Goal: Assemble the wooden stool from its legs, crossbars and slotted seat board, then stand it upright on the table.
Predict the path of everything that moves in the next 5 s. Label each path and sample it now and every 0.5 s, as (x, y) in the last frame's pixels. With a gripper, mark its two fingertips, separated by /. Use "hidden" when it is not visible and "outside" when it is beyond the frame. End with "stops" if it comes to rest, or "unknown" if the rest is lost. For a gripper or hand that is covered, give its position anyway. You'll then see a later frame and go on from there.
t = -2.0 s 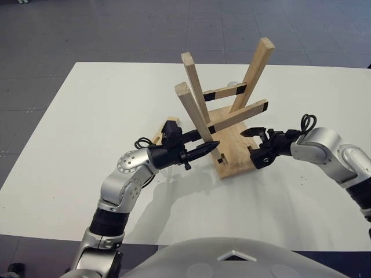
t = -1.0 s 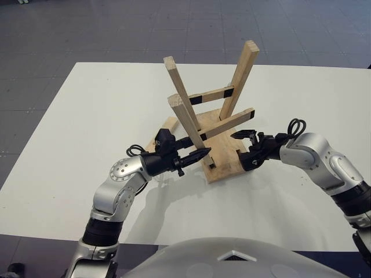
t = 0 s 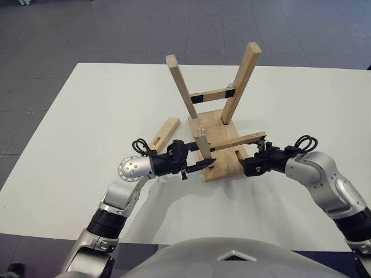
slotted wooden seat board: (217, 144) (216, 140) (212, 135) (209, 135) (209, 136) (209, 136) (210, 128) (211, 123) (210, 122) (210, 122) (208, 118)
wooden stool leg: (184, 92) (178, 90) (174, 84) (172, 84) (173, 84) (172, 84) (179, 74) (184, 67) (183, 66) (184, 66) (180, 63)
wooden stool leg: (241, 83) (232, 78) (228, 74) (226, 74) (228, 75) (227, 75) (232, 69) (237, 66) (237, 65) (237, 64) (232, 61)
wooden crossbar with black ends: (213, 95) (206, 92) (202, 87) (200, 87) (201, 87) (200, 87) (206, 79) (210, 73) (209, 72) (210, 72) (205, 69)
wooden stool leg: (203, 143) (201, 137) (197, 136) (191, 136) (191, 136) (192, 136) (186, 122) (183, 112) (182, 112) (183, 112) (180, 107)
wooden crossbar with black ends: (238, 141) (235, 133) (230, 132) (225, 134) (225, 135) (225, 134) (220, 124) (216, 118) (216, 118) (216, 119) (213, 112)
left gripper: (216, 159)/(209, 145) (216, 152)/(207, 140) (211, 150)/(201, 136) (206, 151)/(196, 136) (204, 156)/(195, 140) (200, 168)/(193, 149) (193, 160)/(185, 141) (189, 88)/(175, 77) (207, 18)/(190, 15) (227, 62)/(207, 53) (216, 14)/(195, 12)
right gripper: (238, 159)/(246, 141) (265, 150)/(279, 131) (238, 150)/(250, 132) (227, 150)/(242, 131) (232, 149)/(247, 131) (240, 147)/(254, 129) (237, 147)/(250, 130) (238, 147)/(252, 130) (241, 146)/(256, 129) (239, 145)/(252, 128) (238, 146)/(251, 129)

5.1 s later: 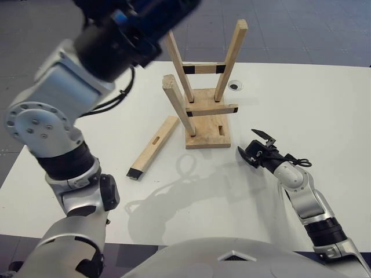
wooden stool leg: (153, 147) (153, 147) (140, 100) (128, 54) (115, 7) (188, 20) (218, 34) (243, 55) (276, 87) (271, 102) (256, 113)
left gripper: (212, 0)/(191, 0) (154, 149)/(138, 138) (144, 100)/(128, 92) (134, 50)/(117, 46) (125, 0)/(107, 0) (198, 28)/(180, 19) (214, 60)/(197, 43) (195, 62)/(185, 42) (164, 50)/(164, 29) (165, 80)/(164, 60) (175, 120)/(170, 101)
right gripper: (238, 146)/(251, 129) (241, 148)/(254, 131) (252, 114)/(267, 102) (264, 81)/(280, 74) (275, 47)/(293, 45) (245, 0)/(250, 16) (219, 13)/(212, 23) (219, 55)/(215, 52) (235, 112)/(235, 103) (233, 127)/(235, 115) (226, 130)/(230, 117)

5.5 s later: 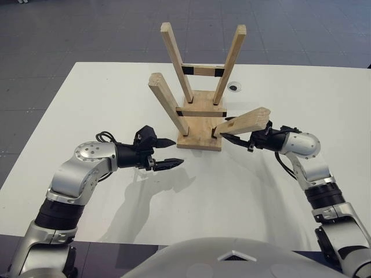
slotted wooden seat board: (202, 120) (201, 125) (200, 131) (199, 135) (199, 136) (198, 137) (198, 136) (202, 125) (203, 123) stops
wooden stool leg: (178, 63) (179, 68) (179, 72) (179, 76) (176, 77) (172, 79) (175, 77) (191, 64) (196, 61) (199, 60) (201, 60)
wooden stool leg: (229, 65) (231, 70) (232, 76) (233, 81) (231, 81) (228, 81) (230, 81) (241, 75) (245, 74) (248, 74) (249, 74)
wooden crossbar with black ends: (203, 71) (204, 76) (205, 81) (205, 85) (202, 86) (200, 87) (202, 86) (215, 76) (220, 73) (223, 73) (224, 73)
wooden stool leg: (169, 104) (167, 109) (165, 114) (163, 119) (162, 122) (160, 126) (159, 122) (167, 101) (170, 96) (173, 95) (174, 94)
wooden crossbar with black ends: (201, 112) (200, 118) (198, 124) (197, 130) (197, 132) (196, 135) (194, 133) (197, 115) (198, 112) stops
wooden stool leg: (241, 123) (241, 127) (241, 130) (240, 133) (237, 132) (234, 132) (229, 132) (227, 119) (229, 116) (231, 116) (232, 116)
left gripper: (184, 160)/(176, 143) (179, 142)/(171, 126) (174, 124)/(165, 110) (170, 110)/(161, 96) (174, 115)/(165, 98) (177, 120)/(169, 100) (174, 103)/(165, 85) (157, 17)/(139, 14) (177, 7)/(160, 1) (206, 15)/(192, 3) (203, 41)/(194, 26)
right gripper: (220, 134)/(225, 119) (219, 139)/(224, 124) (218, 145)/(223, 129) (218, 150)/(223, 133) (216, 151)/(222, 134) (215, 152)/(222, 136) (211, 150)/(219, 135) (210, 136)/(219, 122) (211, 133)/(220, 119) stops

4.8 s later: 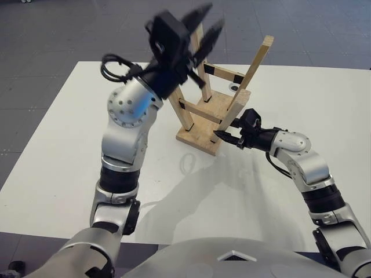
slotted wooden seat board: (206, 122) (206, 122) (208, 124) (210, 127) (211, 132) (213, 127) (213, 127) (216, 125) (218, 125) (218, 125) (224, 123)
wooden stool leg: (201, 60) (201, 60) (200, 62) (197, 66) (190, 74) (195, 66) (195, 66) (190, 69) (187, 71) (187, 71) (203, 65)
wooden stool leg: (249, 74) (249, 74) (249, 74) (248, 75) (245, 76) (250, 72) (250, 72) (245, 67) (241, 64) (241, 64) (256, 66)
wooden crossbar with black ends: (224, 73) (224, 73) (223, 74) (221, 77) (216, 82) (222, 76) (222, 76) (217, 75) (214, 75) (214, 75) (229, 72)
wooden stool leg: (174, 94) (174, 94) (175, 98) (176, 107) (181, 120) (183, 112) (183, 112) (192, 115) (199, 118) (199, 118) (200, 109)
wooden crossbar with black ends: (201, 112) (201, 112) (203, 115) (207, 121) (213, 130) (214, 124) (214, 124) (224, 123) (230, 122) (230, 122) (230, 118)
wooden stool leg: (232, 116) (232, 116) (234, 118) (239, 123) (249, 128) (250, 123) (250, 123) (259, 117) (265, 114) stops
left gripper: (224, 20)/(212, 4) (172, 72)/(166, 60) (171, 125)/(167, 115) (143, 84)/(135, 80) (141, 55)/(130, 52) (155, 78)/(147, 74) (176, 125)/(169, 121) (186, 138)/(180, 133) (183, 126)/(176, 122) (179, 122)/(173, 119) (179, 125)/(173, 121)
right gripper: (213, 131)/(223, 119) (213, 132)/(223, 119) (215, 134)/(224, 121) (220, 139)/(229, 126) (228, 146)/(234, 130) (232, 149)/(241, 124) (239, 134)/(255, 115) (279, 91)/(305, 85) (284, 38)/(314, 34) (277, 7)/(308, 4) (259, 21)/(284, 17)

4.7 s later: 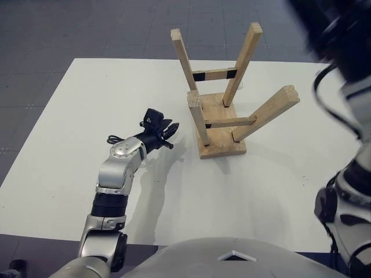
slotted wooden seat board: (218, 125) (227, 122) (227, 122) (231, 121) (234, 120) (231, 121) (227, 122) (219, 126) (206, 133) stops
wooden stool leg: (187, 71) (213, 61) (213, 61) (214, 62) (215, 64) (215, 62) (214, 61) (219, 64) (228, 72) stops
wooden stool leg: (241, 64) (267, 67) (267, 67) (268, 66) (268, 65) (268, 67) (267, 68) (261, 83) (249, 110) stops
wooden crossbar with black ends: (214, 75) (239, 71) (239, 71) (240, 71) (241, 71) (240, 71) (239, 71) (237, 79) (233, 95) stops
wooden stool leg: (199, 118) (201, 103) (201, 103) (208, 105) (215, 106) (208, 104) (200, 102) (185, 96) (163, 85) stops
wooden crossbar with black ends: (230, 122) (231, 116) (231, 116) (238, 116) (245, 117) (238, 117) (230, 117) (207, 113) (170, 107) stops
wooden stool leg: (266, 114) (265, 116) (265, 116) (274, 114) (283, 113) (274, 115) (265, 116) (229, 121) (167, 127) stops
left gripper: (179, 123)/(172, 119) (180, 126)/(173, 123) (200, 127)/(194, 123) (188, 125)/(182, 121) (176, 124)/(170, 119) (170, 120)/(164, 116) (165, 116)/(158, 112) (153, 109)/(146, 106) (138, 99)/(130, 97) (154, 121)/(148, 115) (158, 134)/(154, 124)
right gripper: (281, 0)/(313, 0) (243, 35)/(264, 29) (307, 85)/(333, 82) (259, 110)/(280, 103) (212, 136)/(227, 125) (225, 132)/(241, 120) (239, 128)/(255, 115) (226, 121)/(243, 107) (191, 115)/(209, 96) (235, 135)/(248, 116) (257, 129)/(266, 111)

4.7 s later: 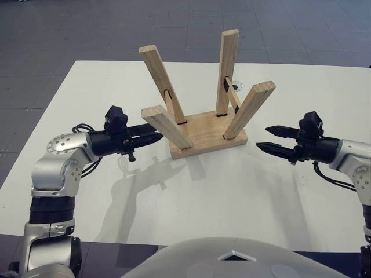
slotted wooden seat board: (206, 133) (206, 133) (208, 134) (209, 142) (211, 149) (212, 153) (214, 164) (219, 175) (219, 162) (218, 151) (217, 150)
wooden stool leg: (227, 73) (227, 73) (228, 73) (235, 82) (242, 91) (244, 96) (243, 106) (243, 127) (243, 130) (242, 133) (240, 132)
wooden stool leg: (249, 110) (249, 110) (251, 111) (253, 124) (254, 137) (255, 145) (259, 141) (263, 115) (261, 108) (259, 102) (256, 102)
wooden crossbar with black ends: (233, 95) (233, 95) (234, 96) (238, 107) (242, 117) (244, 122) (245, 126) (248, 127) (248, 124) (248, 122) (246, 121)
wooden stool leg: (163, 85) (163, 85) (167, 84) (172, 89) (177, 95) (178, 99) (178, 109) (188, 125) (193, 124) stops
wooden crossbar with black ends: (170, 107) (170, 107) (173, 106) (175, 113) (177, 121) (177, 126) (177, 130) (184, 125) (190, 118) (194, 113) (191, 114)
wooden stool leg: (167, 127) (168, 127) (172, 127) (170, 134) (169, 141) (167, 147) (166, 145) (177, 112) (185, 101) (190, 93) (188, 94)
left gripper: (164, 135)/(158, 126) (155, 133)/(151, 123) (166, 125)/(161, 112) (164, 132)/(158, 118) (162, 139)/(156, 124) (159, 147)/(153, 133) (158, 149)/(154, 136) (169, 134)/(170, 129) (160, 138)/(159, 131) (154, 141)/(152, 134) (163, 145)/(160, 136)
right gripper: (256, 144)/(265, 129) (258, 118)/(266, 99) (253, 114)/(261, 97) (253, 127)/(261, 111) (254, 139)/(261, 126) (255, 147)/(262, 134) (260, 137)/(266, 126) (265, 92)/(272, 89) (269, 131)/(274, 126) (270, 162)/(275, 155) (263, 163)/(269, 154)

